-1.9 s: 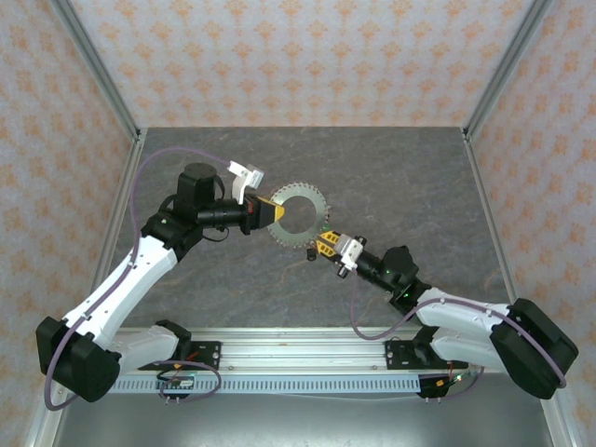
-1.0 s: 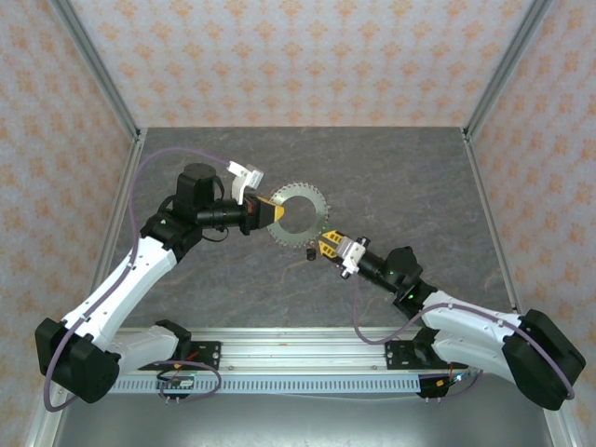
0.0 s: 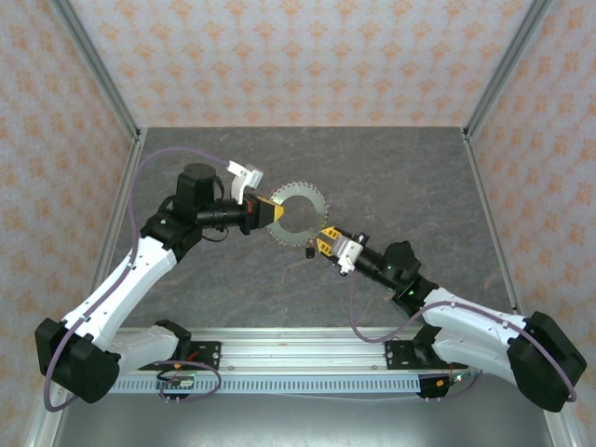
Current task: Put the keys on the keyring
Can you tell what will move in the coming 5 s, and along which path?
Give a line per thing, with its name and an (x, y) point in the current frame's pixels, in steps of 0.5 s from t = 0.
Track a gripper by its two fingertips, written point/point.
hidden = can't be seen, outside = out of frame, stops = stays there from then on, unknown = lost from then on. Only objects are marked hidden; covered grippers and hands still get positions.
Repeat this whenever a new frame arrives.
large metal keyring disc: (298, 214) (298, 216) (298, 216) (298, 216) (298, 219) (300, 229) (306, 244) (311, 260) (308, 263) (303, 263) (300, 263)
robot's left gripper: (281, 208)/(281, 209) (280, 209)/(281, 210) (280, 209)/(281, 210) (280, 209)/(281, 210) (279, 208)/(280, 208) (276, 232)/(280, 231) (271, 263)/(280, 260) (246, 232)/(261, 235) (275, 243)/(283, 253) (294, 241)/(297, 246) (290, 242)/(293, 247)
robot's right gripper: (319, 238)/(322, 231) (318, 238)/(321, 233) (319, 230)/(321, 226) (319, 230)/(322, 226) (322, 228)/(322, 228) (319, 248)/(319, 248) (317, 269)/(317, 269) (317, 250)/(317, 250) (308, 254)/(308, 254) (299, 239)/(299, 239) (306, 254)/(306, 254)

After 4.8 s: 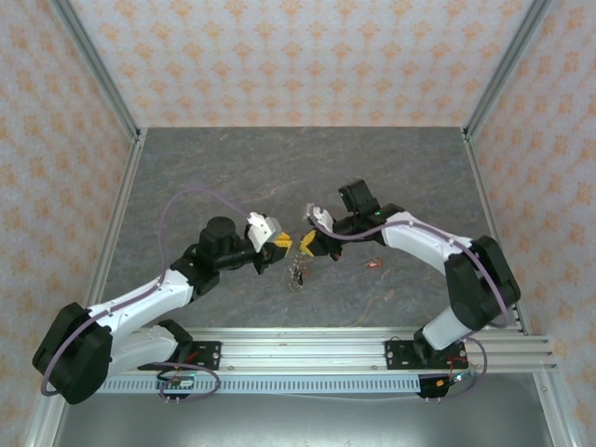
robot's left gripper: (290, 239)/(292, 243) (297, 247)/(299, 253) (301, 254)/(302, 259) (301, 252)/(302, 257) (302, 252)/(304, 257) (303, 255)/(303, 255) (305, 254)/(305, 254) (305, 252)/(305, 252) (307, 253)/(308, 258) (307, 256)/(308, 260) (308, 259)/(308, 259)
robot's right gripper: (302, 248)/(302, 248) (307, 252)/(307, 252) (306, 253)/(306, 253) (306, 253)/(306, 253) (306, 254)/(306, 254) (307, 257)/(307, 256) (308, 255)/(308, 252) (310, 252)/(310, 252) (309, 254)/(309, 254) (309, 258)/(309, 258) (310, 259)/(310, 259)

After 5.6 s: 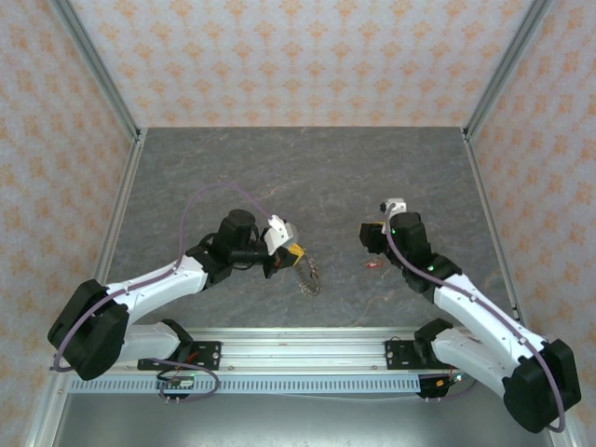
large metal keyring disc: (305, 268) (308, 255) (305, 252) (297, 262) (296, 265) (299, 260) (299, 256) (300, 258) stops
robot's left gripper: (303, 253)/(303, 253) (301, 245)/(301, 245) (293, 240)/(293, 240) (295, 243)/(295, 243) stops
robot's right gripper: (364, 225)/(373, 225) (385, 258)/(394, 262) (375, 264)/(385, 268) (375, 253)/(382, 255) (370, 263)/(377, 266) (363, 251)/(372, 252) (365, 257)/(373, 257) (366, 260)/(372, 260) (366, 261)/(371, 261) (371, 260)/(374, 260) (372, 259)/(375, 259)

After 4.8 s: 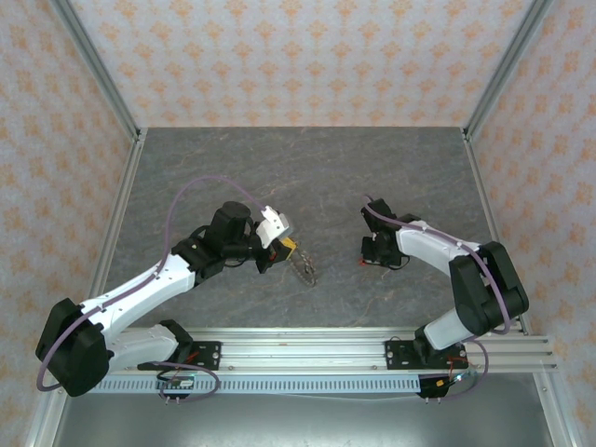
key with red tag: (365, 262) (365, 262) (365, 262) (365, 262) (364, 257) (361, 245) (358, 233) (337, 250) (316, 246) (315, 251) (314, 253)
robot's left gripper: (295, 247)/(295, 247) (295, 247)/(295, 247) (295, 247)/(295, 247) (296, 248)/(296, 248) (296, 248)/(296, 248) (296, 246)/(296, 246) (297, 247)/(297, 247) (304, 251)/(304, 251) stops
robot's right gripper: (372, 259)/(376, 260) (372, 258)/(377, 258) (373, 258)/(376, 259) (375, 259)/(378, 260) (376, 259)/(379, 260) (376, 258)/(377, 258) (367, 230)/(367, 230) (339, 240)/(339, 240) (322, 240)/(322, 240) (318, 243)/(318, 243) (314, 248)/(314, 248)

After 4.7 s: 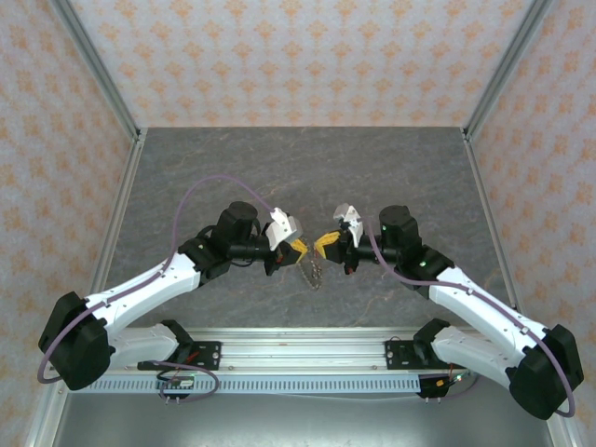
robot's right gripper: (317, 244)/(317, 244) (314, 246)/(314, 246) (314, 245)/(314, 245) (311, 246)/(311, 246) (312, 245)/(312, 245) (313, 245)/(313, 245) (317, 244)/(318, 243) (322, 245)/(326, 240) (322, 243)/(324, 240) (338, 243)/(341, 241) (342, 246)/(345, 244)

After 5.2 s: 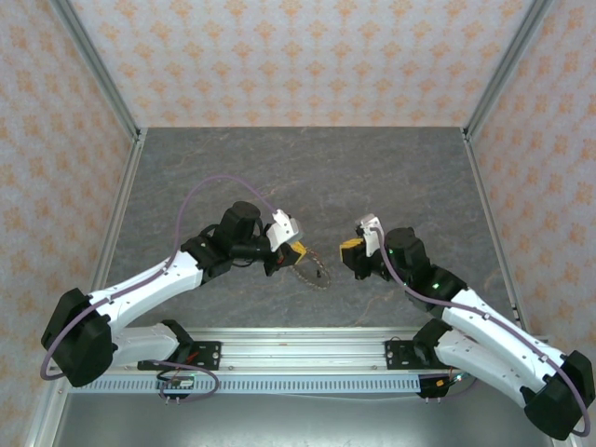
robot's right gripper: (341, 247)/(344, 245) (341, 249)/(343, 248) (318, 245)/(320, 243) (307, 247)/(308, 244) (305, 247)/(306, 244) (304, 251)/(304, 250) (305, 256)/(306, 251) (314, 252)/(315, 246) (313, 257)/(313, 251) (308, 257)/(308, 253) (309, 262)/(309, 257)

